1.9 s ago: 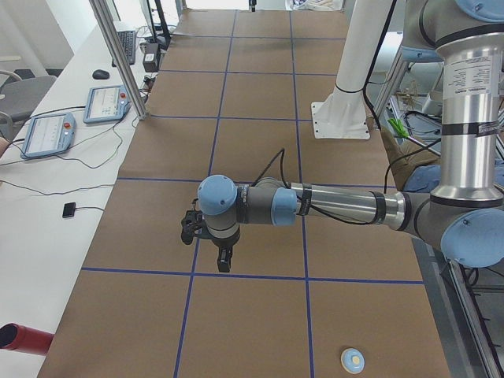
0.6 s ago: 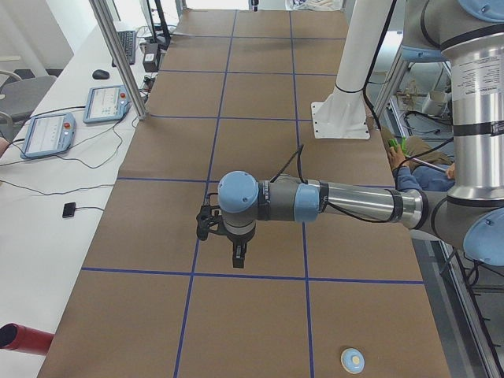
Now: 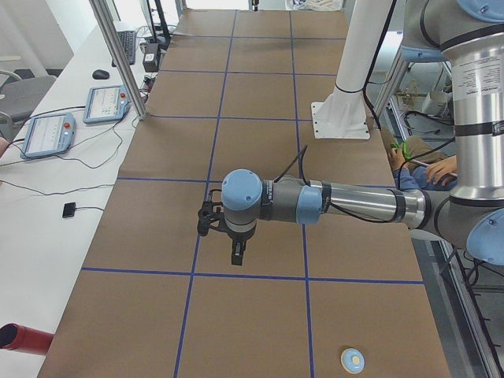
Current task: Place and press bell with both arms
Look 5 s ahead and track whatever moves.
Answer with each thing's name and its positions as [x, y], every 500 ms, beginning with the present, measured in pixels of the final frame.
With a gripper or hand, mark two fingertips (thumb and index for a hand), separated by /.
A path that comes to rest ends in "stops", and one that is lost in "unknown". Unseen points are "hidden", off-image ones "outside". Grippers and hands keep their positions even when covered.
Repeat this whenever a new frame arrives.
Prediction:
hand on the right: [426, 171]/[428, 181] [428, 170]/[432, 181] [428, 170]/[434, 181] [429, 175]/[439, 185] stops
robot's left gripper: [238, 259]/[242, 230] [239, 253]/[244, 225] [246, 254]/[251, 227] [260, 268]/[264, 241] [266, 279]/[268, 251] [281, 294]/[281, 266] [316, 313]/[314, 283] [354, 340]/[345, 309] [361, 351]/[352, 319] [358, 362]/[351, 329] [355, 365]/[349, 332]

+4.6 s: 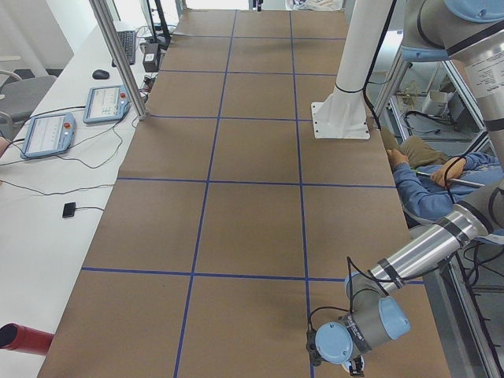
robot's left gripper: [358, 363]/[351, 330] [355, 366]/[349, 333] [360, 376]/[353, 342] outside/[348, 346] outside/[348, 347] outside/[348, 347] [346, 373]/[341, 340] [351, 375]/[346, 341] [349, 376]/[344, 343] outside/[347, 345] outside/[348, 345]

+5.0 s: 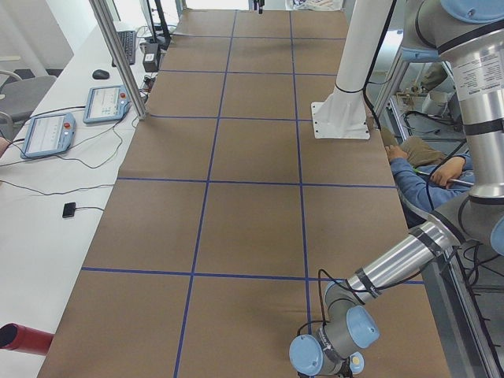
small blue bell: [353, 361] [353, 361] [353, 361] [348, 354] [326, 325] [303, 296] [265, 224] [242, 169] [247, 147] [252, 125] [255, 115]
hand on the left: [397, 147]/[387, 146] [398, 148]/[389, 146] [399, 148]/[390, 147] [400, 148]/[391, 147] [401, 146]/[391, 145] [402, 145]/[392, 143] [406, 148]/[397, 148] [409, 150]/[401, 151] stops
robot's left gripper: outside/[348, 345] outside/[348, 345] outside/[349, 345] [356, 374]/[351, 350] [339, 357]/[336, 334] [303, 308]/[301, 287] [254, 239]/[254, 221] [240, 166]/[241, 153] [250, 124]/[250, 114] [253, 122]/[252, 112] [255, 121]/[255, 112]

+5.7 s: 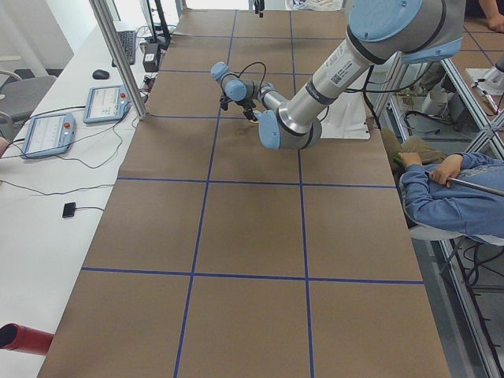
robot's left gripper: [256, 121]/[256, 110] [250, 116]/[249, 102] [245, 128]/[243, 111] [237, 153]/[237, 133] [229, 191]/[233, 169] [229, 204]/[235, 182] [230, 205]/[235, 183] [231, 206]/[237, 184] [233, 206]/[239, 184] [234, 207]/[239, 184] [231, 225]/[240, 203]
robot's right gripper: [261, 19]/[257, 16] [258, 19]/[254, 16] [244, 29]/[243, 25] [242, 58]/[244, 51] [252, 89]/[254, 85] [255, 103]/[255, 103] [258, 109]/[258, 109] [256, 113]/[256, 113] [257, 107]/[257, 107] [254, 82]/[254, 82] [250, 49]/[250, 48]

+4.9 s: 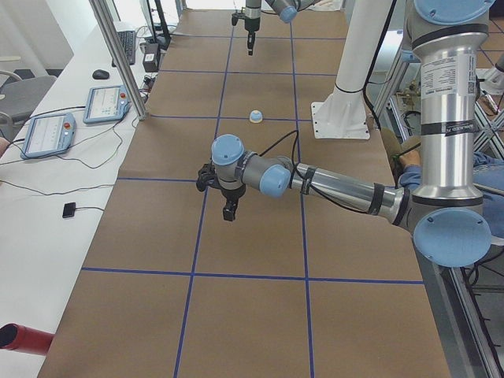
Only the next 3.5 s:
robot's left gripper: [232, 218]/[240, 195] [230, 245]/[240, 222] [230, 255]/[241, 231] [228, 267]/[239, 242] [230, 269]/[238, 242] [234, 268]/[241, 241] [229, 259]/[237, 232] [223, 251]/[232, 225]
robot's right gripper: [251, 58]/[251, 58] [250, 28]/[250, 26] [252, 14]/[252, 11] [253, 11]/[252, 6] [251, 13]/[250, 7] stops

